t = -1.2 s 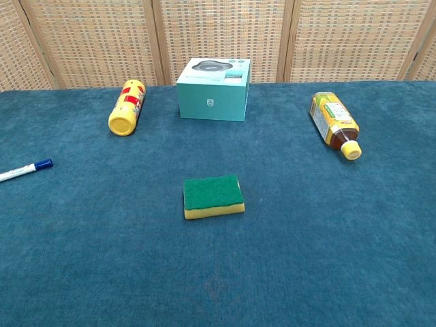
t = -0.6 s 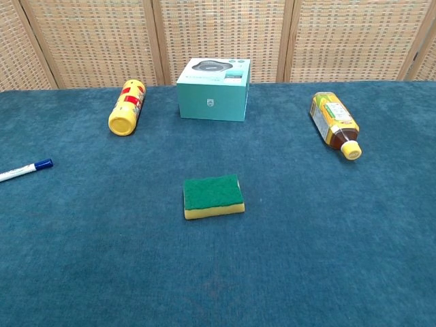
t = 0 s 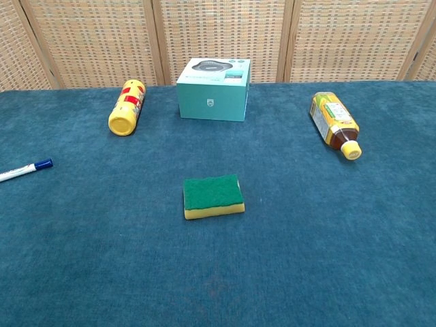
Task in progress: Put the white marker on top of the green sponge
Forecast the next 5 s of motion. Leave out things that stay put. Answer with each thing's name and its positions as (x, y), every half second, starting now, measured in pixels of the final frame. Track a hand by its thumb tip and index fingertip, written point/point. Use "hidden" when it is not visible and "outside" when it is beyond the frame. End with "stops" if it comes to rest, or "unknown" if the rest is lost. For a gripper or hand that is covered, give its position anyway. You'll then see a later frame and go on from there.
white marker with blue cap: (13, 174) (13, 174) (13, 174) (13, 174) (15, 171) (49, 151) (140, 154) (202, 182) (209, 187) stops
left robot hand: outside (1, 175)/(6, 158) (5, 177)/(9, 168) (7, 179)/(7, 171) (11, 177)/(9, 169) (44, 157)/(43, 147) (133, 161)/(134, 150) (197, 189)/(195, 178) (203, 194)/(203, 183) (198, 188)/(202, 161) (159, 155)/(172, 97)

